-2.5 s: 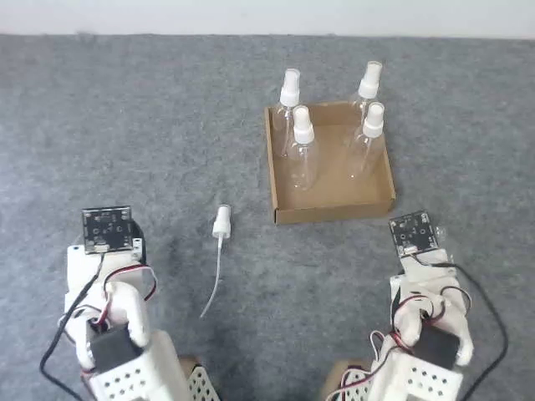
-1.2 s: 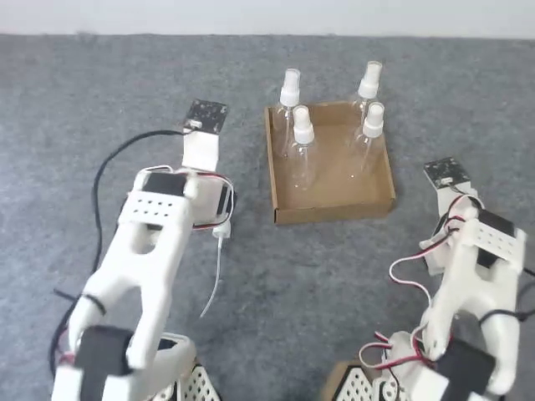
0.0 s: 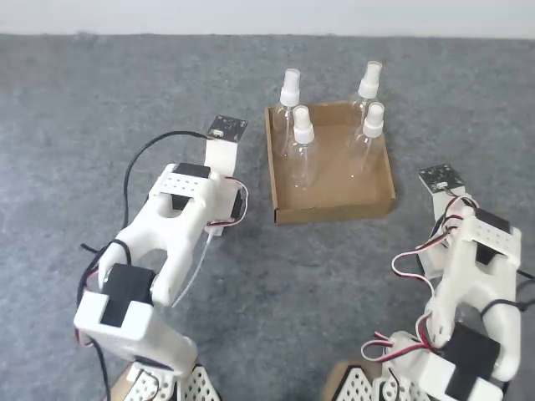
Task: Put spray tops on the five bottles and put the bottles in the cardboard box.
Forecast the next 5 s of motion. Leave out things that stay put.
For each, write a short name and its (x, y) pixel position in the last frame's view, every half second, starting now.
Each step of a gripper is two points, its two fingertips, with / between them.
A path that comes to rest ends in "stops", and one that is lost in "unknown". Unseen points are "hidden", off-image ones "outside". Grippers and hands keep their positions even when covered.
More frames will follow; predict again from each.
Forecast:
white spray top with tube: (207, 241) (204, 241) (201, 242) (194, 235) (154, 202) (114, 157) (140, 140) (168, 125) (160, 123) (171, 131) (184, 136)
clear plastic bottle: hidden hidden hidden hidden (290, 207) (232, 236) (224, 241) stops
left gripper: (211, 216)/(226, 221) (206, 216)/(222, 220) (203, 216)/(218, 220) (195, 204)/(211, 206) (151, 154)/(172, 150) (91, 123)/(120, 114) (115, 104)/(144, 92) (145, 86)/(171, 77) (135, 85)/(160, 76) (148, 94)/(173, 86) (163, 97)/(187, 90)
right gripper: (422, 264)/(455, 255) (424, 262)/(455, 253) (425, 255)/(456, 245) (395, 232)/(426, 218) (270, 225)/(302, 195) (208, 242)/(238, 216) (198, 251)/(229, 224) stops

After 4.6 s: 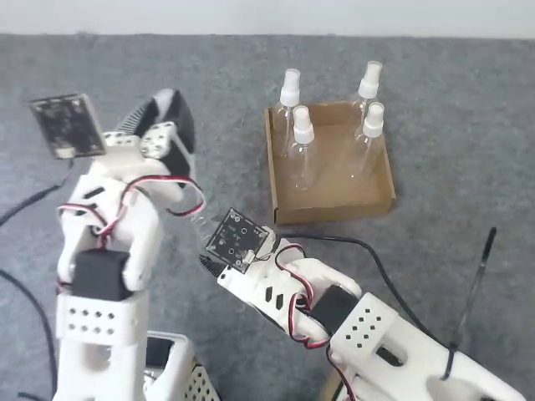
white spray top with tube: (176, 134) (186, 137) (198, 143) (211, 153) (220, 169) (221, 179) (222, 182) (224, 182) (225, 184) stops
clear plastic bottle: (224, 243) (225, 242) (229, 237) (234, 229) (239, 223) (240, 223) (242, 222) (244, 222) stops
left gripper: (153, 98)/(178, 89) (165, 97)/(189, 90) (178, 103)/(202, 97) (191, 114)/(217, 108) (201, 130)/(225, 129) (199, 132)/(224, 135) (170, 116)/(196, 118) (170, 115)/(196, 118) (206, 130)/(231, 137) (206, 124)/(231, 132) (153, 133)/(194, 137)
right gripper: (198, 255)/(229, 227) (200, 255)/(230, 227) (204, 249)/(233, 218) (210, 238)/(237, 202) (217, 230)/(246, 195) (216, 228)/(244, 197) (216, 224)/(245, 193) (217, 221)/(247, 189) stops

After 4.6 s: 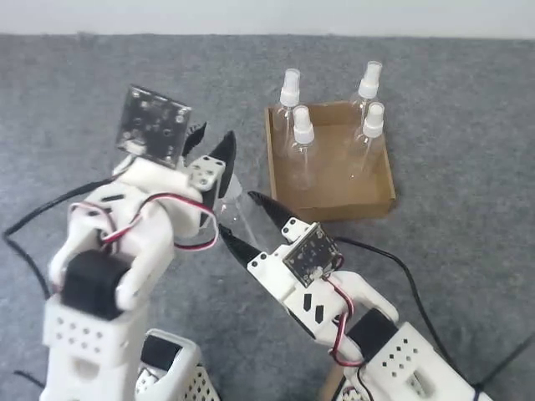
white spray top with tube: (227, 185) (229, 185) (219, 150) (207, 108) (262, 100) (323, 101) (355, 108) (346, 110) (345, 126) (343, 130) (343, 130)
clear plastic bottle: (245, 224) (247, 224) (237, 190) (226, 151) (272, 142) (324, 140) (350, 144) (342, 145) (341, 158) stops
left gripper: (206, 122)/(232, 130) (134, 137)/(180, 139) (160, 159)/(205, 170) (200, 182)/(241, 204) (207, 184)/(249, 202) (209, 183)/(245, 195) (209, 185)/(222, 189) (208, 185)/(213, 186) stops
right gripper: (217, 223)/(247, 191) (220, 222)/(250, 190) (210, 190)/(243, 162) (198, 153)/(235, 130) (246, 140)/(287, 122) (300, 135)/(342, 123) (332, 138)/(370, 129) (326, 137)/(362, 130) (323, 152)/(358, 144) stops

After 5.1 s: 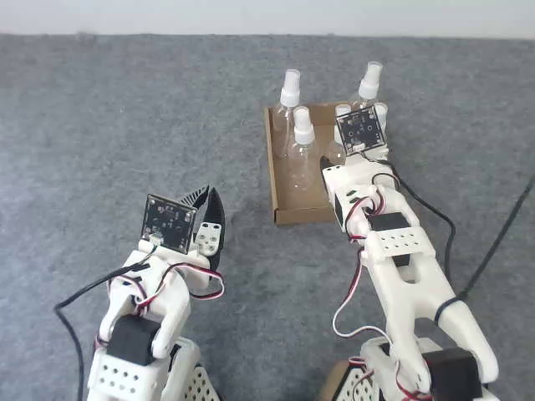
white spray top with tube: (343, 130) (350, 131) (352, 137) (352, 145) (351, 149) (349, 152) stops
clear plastic bottle: (339, 162) (344, 163) (345, 168) (345, 175) (345, 179) stops
left gripper: (208, 185)/(213, 186) (208, 185)/(213, 186) (208, 185)/(213, 186) (200, 181)/(205, 183) (181, 174)/(185, 175) (162, 175)/(167, 176) (155, 198)/(161, 199) (161, 221)/(166, 221) (163, 231)/(168, 231) stops
right gripper: (322, 156)/(357, 148) (328, 155)/(374, 145) (326, 159)/(378, 146) (330, 173)/(390, 155) (349, 200)/(412, 183) (373, 228)/(428, 215) (394, 259)/(431, 252) (398, 277)/(431, 271) stops

